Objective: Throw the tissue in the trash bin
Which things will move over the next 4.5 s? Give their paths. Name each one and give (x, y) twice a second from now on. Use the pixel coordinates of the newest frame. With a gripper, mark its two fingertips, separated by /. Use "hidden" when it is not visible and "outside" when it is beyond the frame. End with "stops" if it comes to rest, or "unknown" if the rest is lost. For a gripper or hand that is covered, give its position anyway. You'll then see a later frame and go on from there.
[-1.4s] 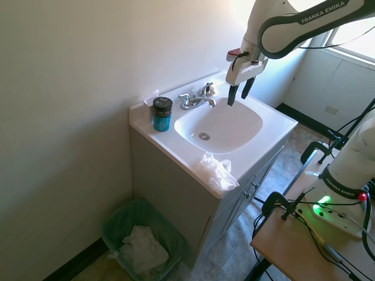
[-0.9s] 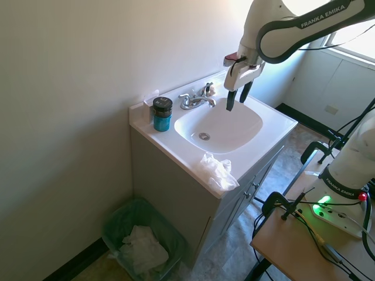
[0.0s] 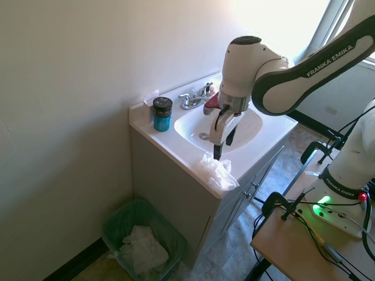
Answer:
crumpled white tissue: (218, 173) (218, 173) (218, 173) (218, 173) (215, 173) (211, 169) (194, 159) (168, 170) (156, 178) (148, 218)
gripper: (229, 141)/(218, 154) (227, 159)/(216, 173) (223, 165)/(213, 179) (221, 165)/(213, 176) (218, 167)/(214, 172) (213, 165)/(213, 166) (195, 148)/(195, 148) (163, 157)/(163, 157) (157, 169)/(157, 169) (156, 172)/(155, 174)

